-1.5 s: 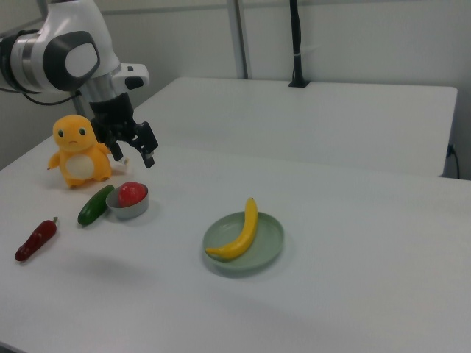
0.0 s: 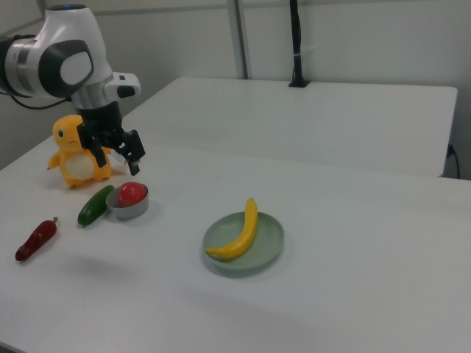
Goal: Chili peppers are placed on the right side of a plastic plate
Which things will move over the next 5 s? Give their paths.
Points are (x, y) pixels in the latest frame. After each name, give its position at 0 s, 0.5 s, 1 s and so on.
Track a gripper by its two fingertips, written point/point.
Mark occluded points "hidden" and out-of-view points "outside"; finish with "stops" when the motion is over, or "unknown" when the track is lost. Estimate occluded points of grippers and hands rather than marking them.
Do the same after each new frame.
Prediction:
red chili pepper: (38, 240) (38, 240) (38, 240) (38, 240) (38, 240) (41, 238) (44, 235) (48, 208) (108, 192) (179, 189) (238, 222)
gripper: (136, 173)/(106, 166) (107, 180)/(76, 173) (69, 204)/(39, 199) (47, 221)/(16, 217) (51, 241)/(24, 236) (46, 241)/(36, 240) (48, 238)/(38, 236) (49, 209)/(40, 207) (111, 180)/(102, 177) (191, 192)/(181, 190) (268, 231)/(256, 229)

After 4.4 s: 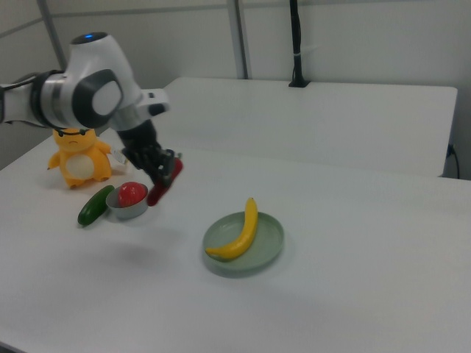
red chili pepper: (166, 182) (224, 214) (283, 247) (298, 255) stops
gripper: (174, 186)/(164, 184) (253, 224)/(242, 221) (303, 256)/(291, 253) (306, 263)/(295, 261) (300, 257)/(288, 254) (309, 251)/(277, 245) (293, 216)/(260, 211) (215, 183)/(186, 175) (175, 173)/(147, 167) (160, 172)/(133, 165) (156, 173)/(129, 167)

